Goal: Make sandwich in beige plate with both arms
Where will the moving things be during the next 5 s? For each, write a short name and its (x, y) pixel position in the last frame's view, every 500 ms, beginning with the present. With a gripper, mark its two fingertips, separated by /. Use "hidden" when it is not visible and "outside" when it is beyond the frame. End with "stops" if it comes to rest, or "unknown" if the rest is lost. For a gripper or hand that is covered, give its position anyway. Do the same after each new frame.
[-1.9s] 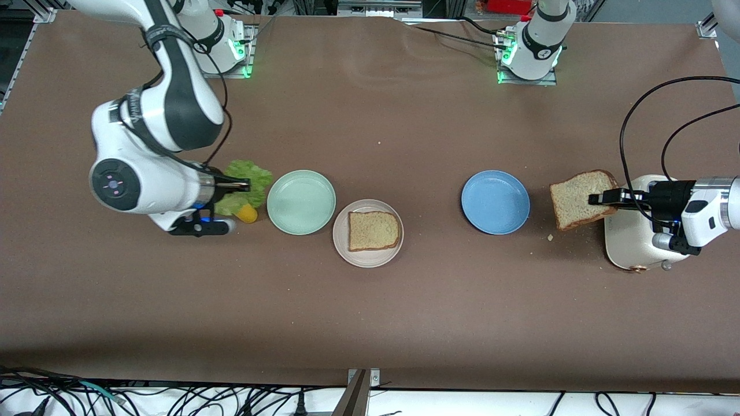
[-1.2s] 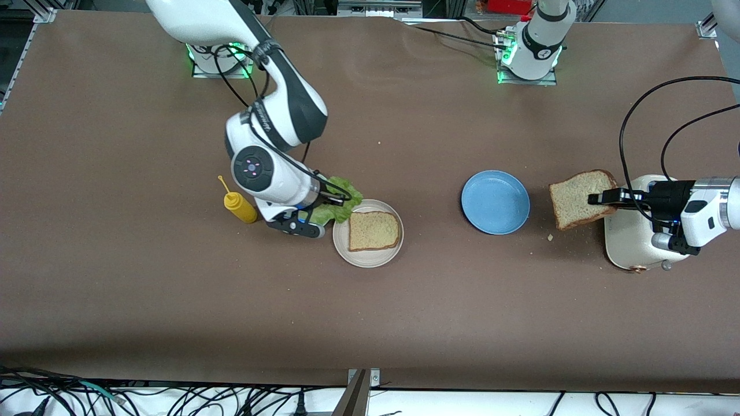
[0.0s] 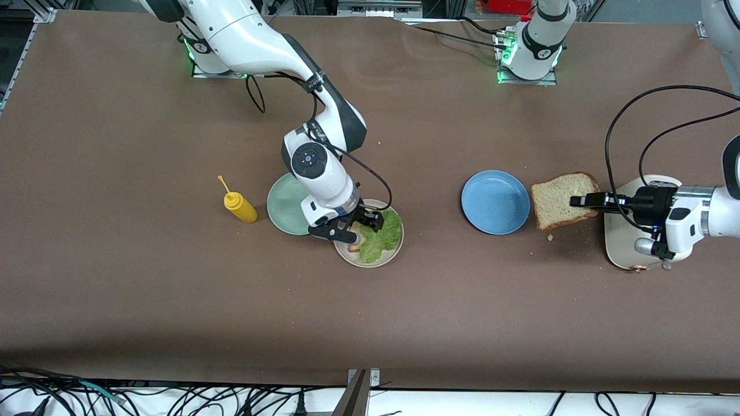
slice of bread: (565, 200) (519, 197) (460, 196) (428, 203) (397, 210) (367, 217) (368, 219) (370, 221) (374, 221) stops
robot's left gripper: (571, 200)/(573, 201) (524, 198)/(526, 198) (463, 196)/(465, 197) (410, 206)/(412, 207) (383, 215)/(385, 215) (368, 216)/(370, 216) (369, 218)/(372, 218) (366, 218)/(383, 222) (375, 227)/(395, 231) (378, 236)/(399, 239) (394, 250)/(415, 252)
robot's right gripper: (352, 224)/(375, 229) (320, 224)/(351, 232) (237, 212)/(275, 218) (159, 194)/(199, 200) (63, 160)/(104, 170) (62, 142)/(105, 149) (60, 138)/(101, 145) (56, 139)/(98, 146) (59, 140)/(102, 147) stops

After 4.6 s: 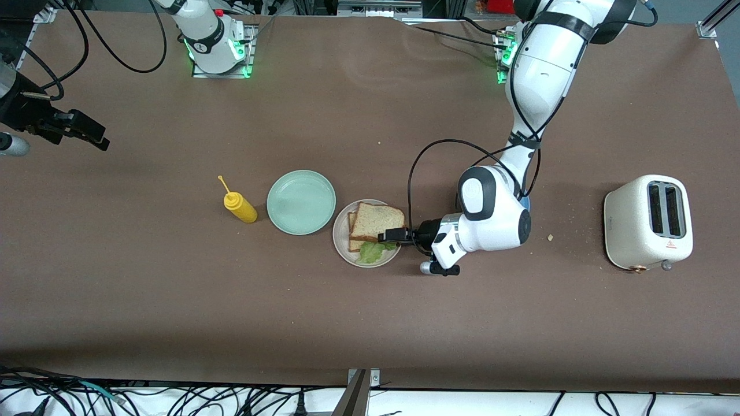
robot's left gripper: (379, 237)/(400, 241) (400, 253)/(420, 255) (438, 270)/(461, 270) (489, 259)/(519, 260) (542, 241)/(576, 243) (578, 224)/(616, 225) (599, 213)/(639, 214) (624, 178)/(668, 180) (619, 157)/(664, 159) stops

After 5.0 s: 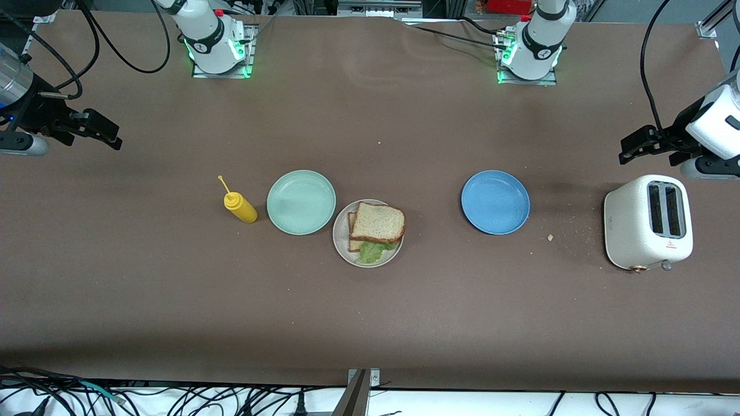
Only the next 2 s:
robot's left gripper: (622, 159)/(669, 161) (625, 160)/(672, 161) (626, 162)/(673, 163) (630, 168)/(677, 168) (631, 172)/(677, 172)

